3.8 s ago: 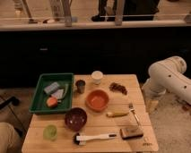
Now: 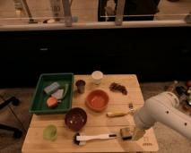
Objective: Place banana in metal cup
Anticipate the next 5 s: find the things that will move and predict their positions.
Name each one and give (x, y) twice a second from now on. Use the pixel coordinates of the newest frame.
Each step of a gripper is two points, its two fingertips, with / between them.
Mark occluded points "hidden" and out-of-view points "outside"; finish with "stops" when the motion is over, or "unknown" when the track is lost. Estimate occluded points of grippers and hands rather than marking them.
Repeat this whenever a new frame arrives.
robot's right gripper: (134, 137)/(129, 113) (131, 142)/(127, 117) (126, 132)/(122, 109) (120, 129)/(117, 106) (116, 122)/(115, 102) (118, 119)/(118, 99) (114, 121)/(113, 101) (114, 122)/(114, 102) (113, 122)/(113, 103) (113, 124)/(113, 104) (113, 126)/(113, 106)

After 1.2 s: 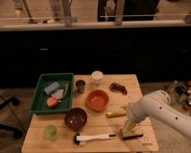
robot's right gripper: (124, 130)/(121, 107) (118, 126)/(116, 104) (117, 121)/(116, 101) (117, 120)/(116, 100) (115, 121)/(114, 101) (114, 123)/(113, 103) (113, 124)/(112, 104) (113, 125)/(112, 105) (113, 126)/(113, 107) (113, 125)/(113, 111) (113, 120)/(113, 116)

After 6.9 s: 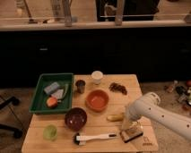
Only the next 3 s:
small yellow banana: (117, 118) (117, 118) (117, 116) (118, 113) (118, 110) (118, 107) (118, 104)
robot's right gripper: (122, 127)/(124, 107) (121, 127)/(123, 108) (119, 125)/(119, 109) (119, 119)/(119, 114) (119, 117)/(119, 116) (119, 109)/(119, 108) (120, 105)/(120, 104)

